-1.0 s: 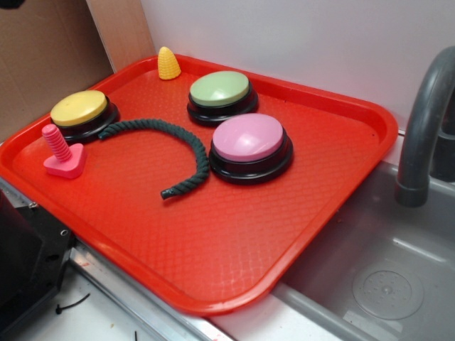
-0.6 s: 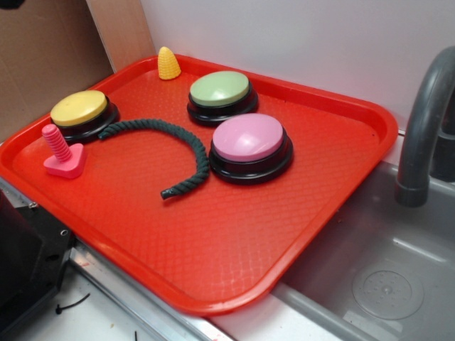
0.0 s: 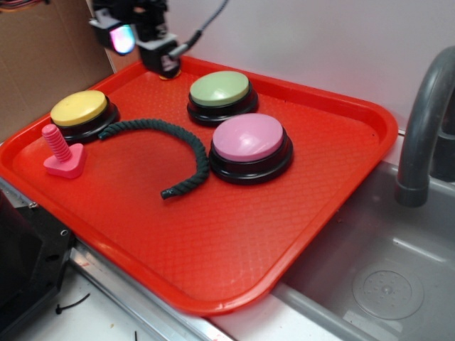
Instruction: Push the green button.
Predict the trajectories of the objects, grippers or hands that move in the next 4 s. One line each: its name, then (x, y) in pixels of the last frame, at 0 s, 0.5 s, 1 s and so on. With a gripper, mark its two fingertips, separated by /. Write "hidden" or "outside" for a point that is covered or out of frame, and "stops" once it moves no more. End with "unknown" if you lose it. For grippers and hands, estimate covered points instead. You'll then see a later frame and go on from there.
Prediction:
robot's right gripper: (125, 55)/(162, 71) (188, 64)/(223, 79) (182, 88)/(217, 104) (185, 89)/(219, 105) (185, 90)/(219, 107) (165, 57)/(202, 73) (142, 31)/(182, 46) (125, 21)/(167, 36) (113, 12)/(156, 27)

